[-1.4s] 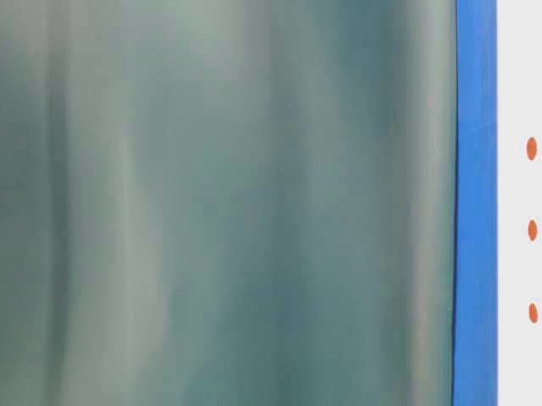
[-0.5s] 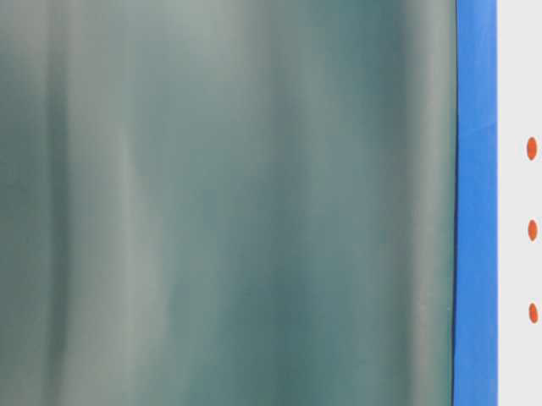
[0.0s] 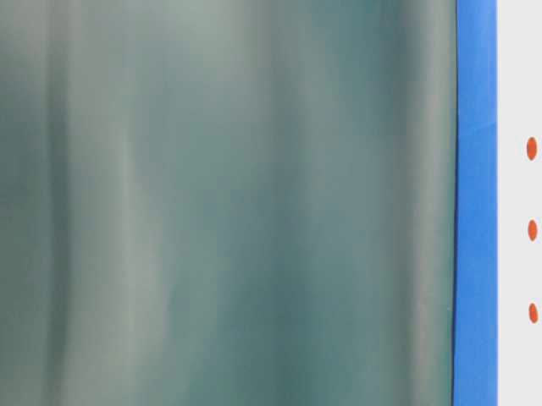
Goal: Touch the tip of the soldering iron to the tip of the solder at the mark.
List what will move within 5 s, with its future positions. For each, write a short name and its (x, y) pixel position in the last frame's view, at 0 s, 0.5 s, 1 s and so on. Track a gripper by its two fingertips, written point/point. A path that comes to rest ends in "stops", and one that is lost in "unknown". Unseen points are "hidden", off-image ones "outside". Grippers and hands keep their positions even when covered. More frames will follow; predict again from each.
red-handled soldering iron: hidden hidden hidden hidden hidden (425, 38) (403, 56) (406, 69) (422, 77) (433, 85) (446, 106)
yellow solder wire: hidden hidden hidden hidden hidden hidden (442, 371) (460, 369) (486, 368) (510, 369) (522, 369)
right gripper: outside outside outside outside outside outside (411, 5)/(405, 16) (423, 12)/(417, 23) (438, 24)/(432, 35) (449, 37)/(443, 48) (462, 64)/(456, 74)

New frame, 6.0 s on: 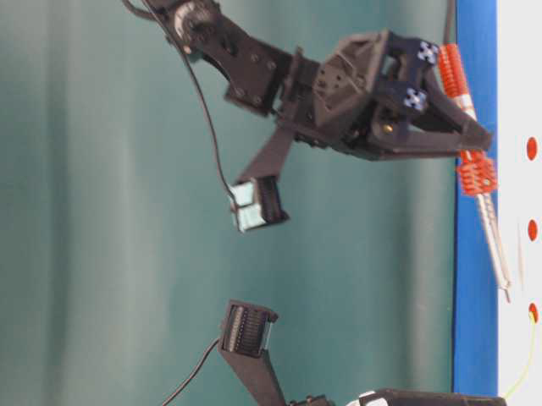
red-handled soldering iron: (476, 169) (486, 170) (495, 171) (497, 172) (497, 172) (497, 172) (497, 172) (460, 167) (417, 142) (400, 111) (400, 97)
yellow solder wire: (525, 371) (525, 371) (526, 371) (526, 371) (526, 371) (526, 371) (479, 373) (457, 380) (449, 387) (441, 372) (462, 336)
left gripper: (506, 403)/(503, 399) (506, 404)/(503, 400) (506, 404)/(504, 400) (506, 404)/(504, 400) (506, 404)/(504, 400) (506, 404)/(504, 400) outside outside outside (414, 404)/(411, 401) (461, 356)/(457, 350)
right gripper: (491, 138)/(485, 148) (501, 139)/(495, 148) (511, 139)/(505, 149) (512, 140)/(506, 149) (512, 140)/(506, 149) (512, 140)/(506, 149) (512, 140)/(506, 149) (475, 136)/(469, 145) (434, 110)/(428, 119) (418, 76)/(412, 86) (419, 60)/(413, 70)

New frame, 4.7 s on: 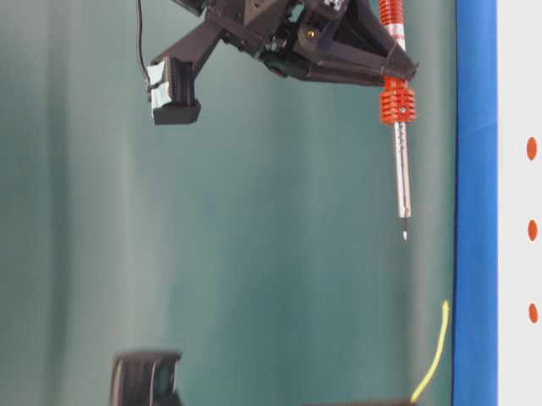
red-handled soldering iron: (398, 104) (401, 92) (416, 91) (431, 90) (452, 91) (475, 94) (498, 96) (503, 96) stops
yellow solder wire: (435, 362) (479, 320) (485, 318) (491, 317) (493, 317) (494, 318) (494, 319) (495, 320) (495, 320) (495, 320) (481, 321)
left gripper: (414, 404)/(411, 401) (492, 325)/(487, 317) (499, 322)/(494, 314) (505, 320)/(500, 311) (507, 321)/(502, 311) (508, 322)/(503, 312) (509, 323)/(504, 314) (509, 323)/(504, 314) (509, 323)/(504, 314) (509, 323)/(504, 314) (488, 334)/(483, 324)
right gripper: (417, 69)/(411, 79) (420, 55)/(414, 65) (434, 53)/(428, 64) (447, 52)/(441, 62) (468, 53)/(462, 63) (491, 55)/(485, 65) (514, 56)/(508, 66) (518, 57)/(512, 67) stops

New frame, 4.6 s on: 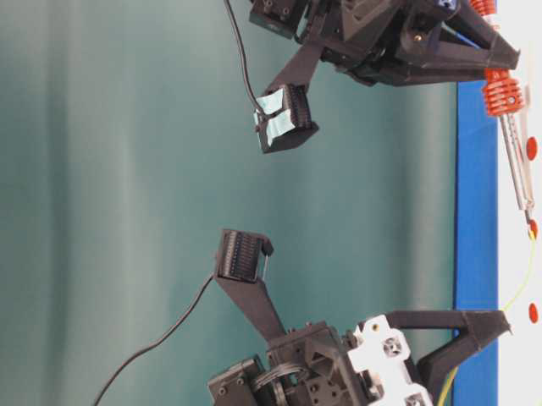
red-handled soldering iron: (503, 96) (503, 96) (503, 96) (503, 96) (431, 73) (393, 53) (389, 39) (396, 32) (411, 30) (462, 31) (497, 33)
yellow solder wire: (495, 320) (477, 321) (459, 323) (441, 325) (443, 332) (435, 328) (435, 299) (448, 277) (462, 272) stops
left gripper: (509, 323)/(504, 314) (481, 337)/(476, 328) (454, 351)/(449, 341) (426, 365)/(421, 355) (428, 376)/(422, 365) (429, 358)/(423, 348) (460, 287)/(454, 277) (493, 242)/(487, 233) (511, 234)/(505, 224) stops
right gripper: (518, 57)/(512, 67) (518, 57)/(512, 67) (518, 57)/(512, 67) (518, 57)/(512, 67) (449, 28)/(443, 38) (412, 5)/(407, 13) outside outside outside outside outside

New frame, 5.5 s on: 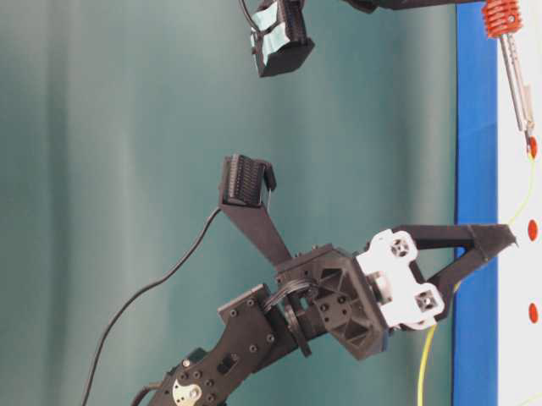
red-handled soldering iron: (506, 36) (506, 36) (506, 36) (506, 36) (506, 36) (495, 37) (406, 37) (327, 36) (305, 36) hidden hidden
yellow solder wire: (466, 275) (466, 275) (466, 275) (466, 275) (444, 280) (420, 298) (407, 314) (416, 329) (431, 340) hidden hidden
left gripper: (515, 238)/(509, 228) (515, 238)/(509, 228) (515, 238)/(509, 228) (515, 238)/(509, 228) (486, 249)/(479, 239) (442, 293)/(435, 283) (417, 328)/(410, 318) outside outside outside outside

